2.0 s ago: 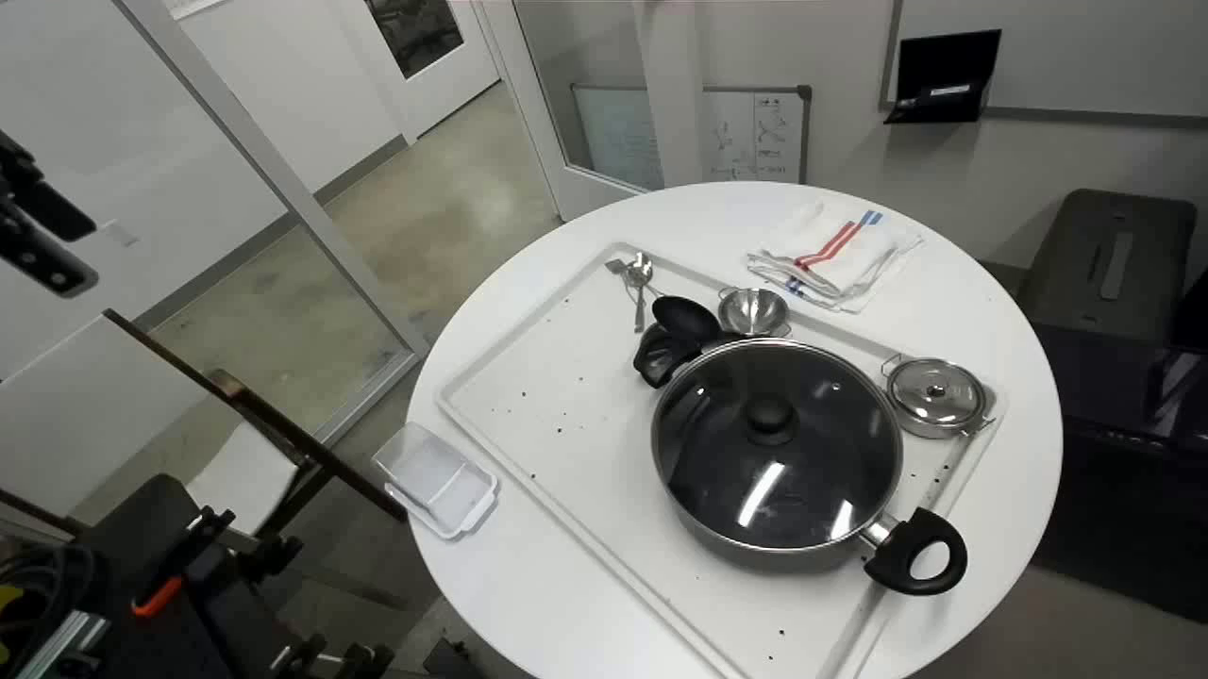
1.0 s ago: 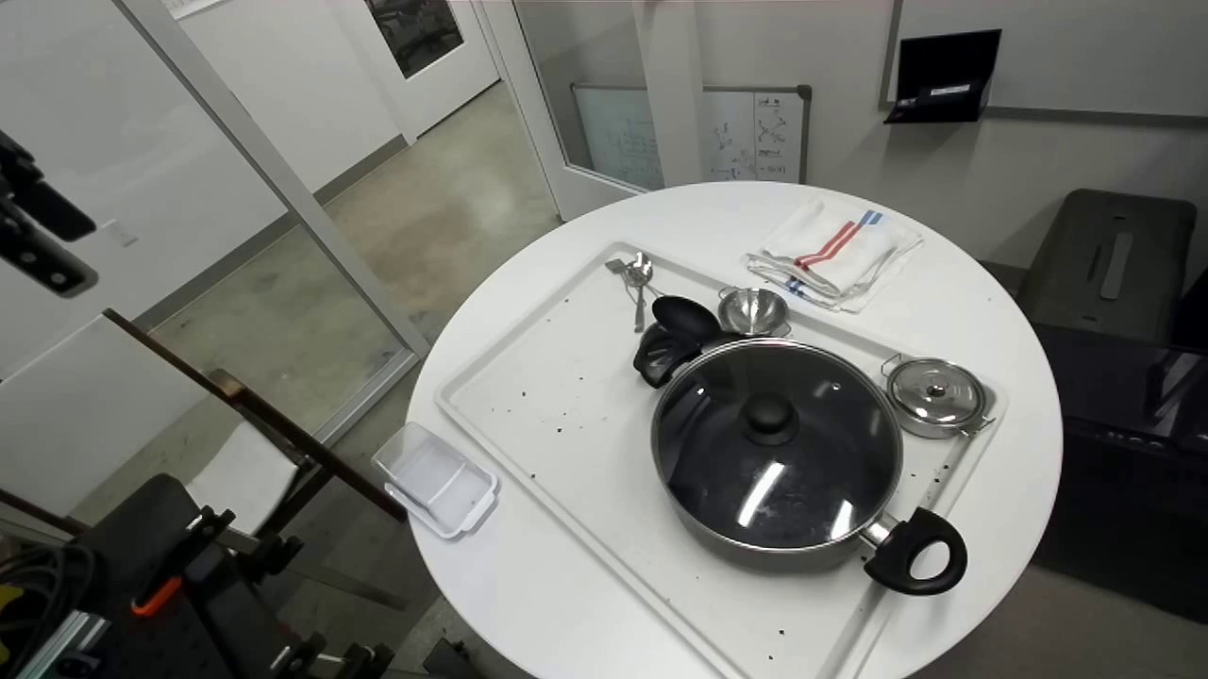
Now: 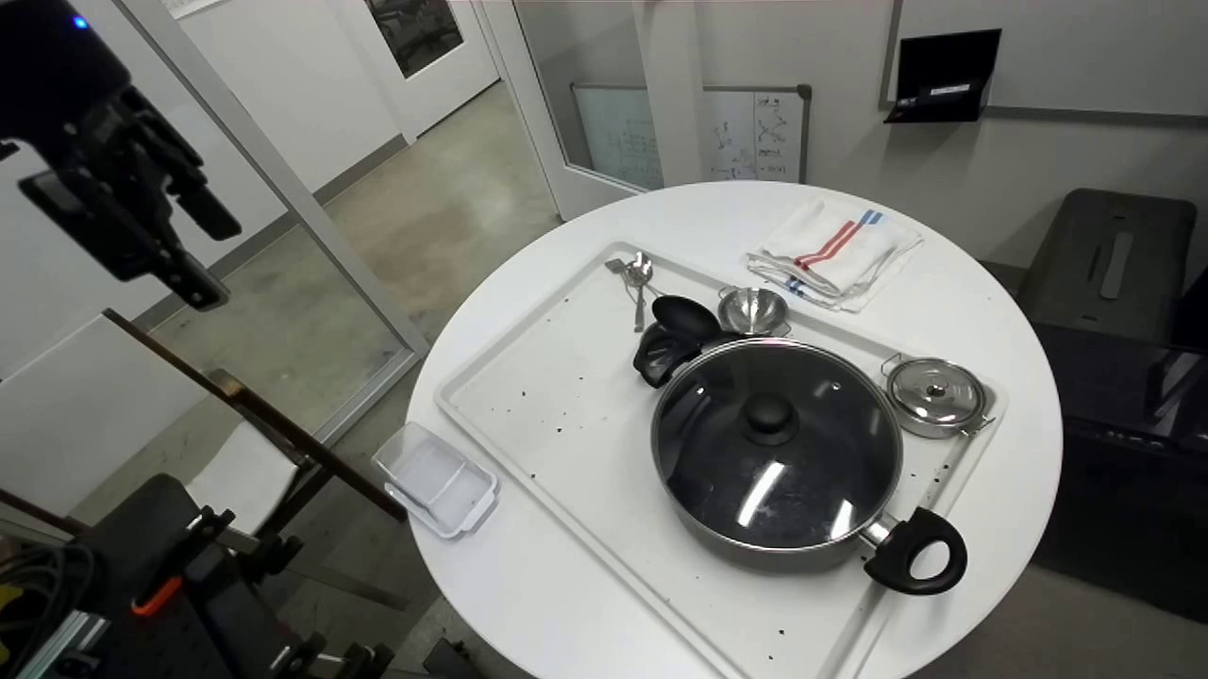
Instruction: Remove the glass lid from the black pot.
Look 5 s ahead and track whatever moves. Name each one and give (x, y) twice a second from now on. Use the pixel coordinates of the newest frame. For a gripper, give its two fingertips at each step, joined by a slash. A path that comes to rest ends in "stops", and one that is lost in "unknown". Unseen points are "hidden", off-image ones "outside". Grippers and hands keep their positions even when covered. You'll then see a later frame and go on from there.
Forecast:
glass lid with black knob: (776, 441) (776, 441) (776, 441) (776, 441) (776, 441) (776, 441) (777, 440) (778, 439) (792, 435) (788, 424) (774, 404)
gripper: (221, 303)/(233, 238) (341, 305)/(363, 235) (461, 316)/(490, 244) (547, 337)/(580, 267) (621, 373)/(661, 304) (708, 406)/(756, 339) (749, 434)/(799, 374) (761, 442)/(806, 390) (784, 434)/(811, 403) (784, 433)/(809, 402) (763, 404)/(786, 370)

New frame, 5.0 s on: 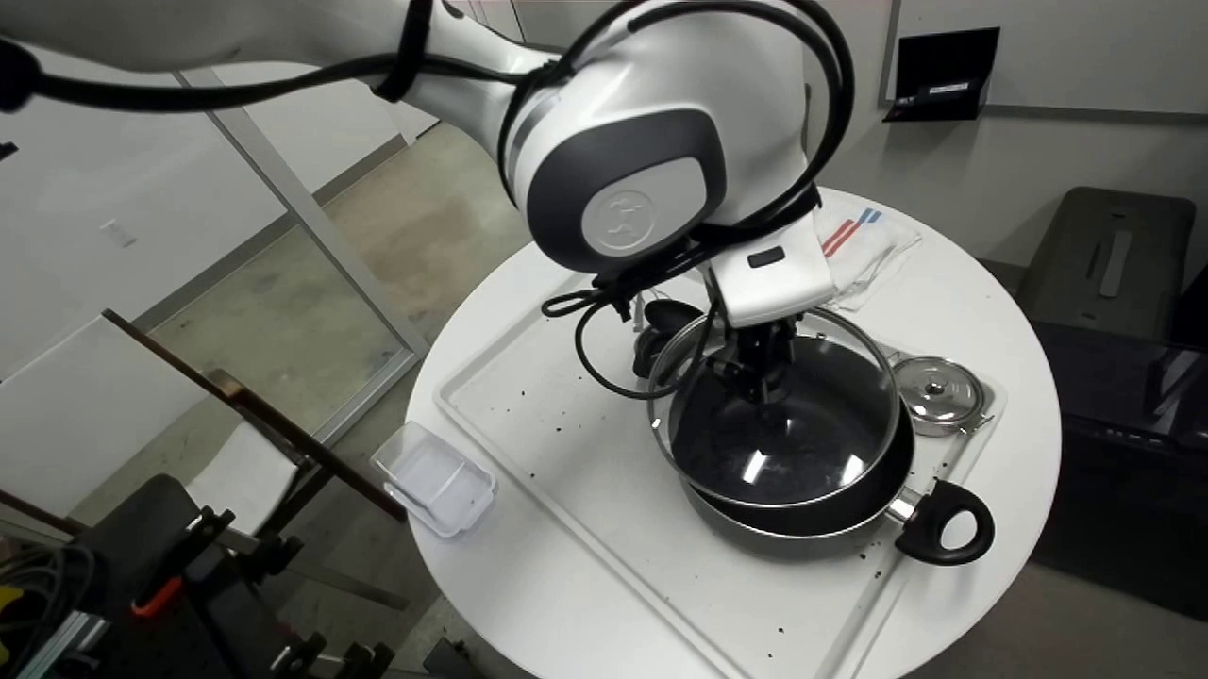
glass lid with black knob: (774, 404) (716, 376) (653, 350) (595, 331) (554, 345) (531, 362) (514, 380) (529, 398) (545, 407) (567, 407) (582, 402)
gripper: (763, 404)/(786, 370) (711, 377)/(727, 343) (651, 344)/(658, 314) (594, 318)/(594, 295) (556, 325)/(549, 308) (533, 345)/(519, 333) (521, 358)/(501, 348) (542, 376)/(521, 366) (552, 392)/(530, 382) (576, 390)/(554, 380) (588, 386)/(566, 376)

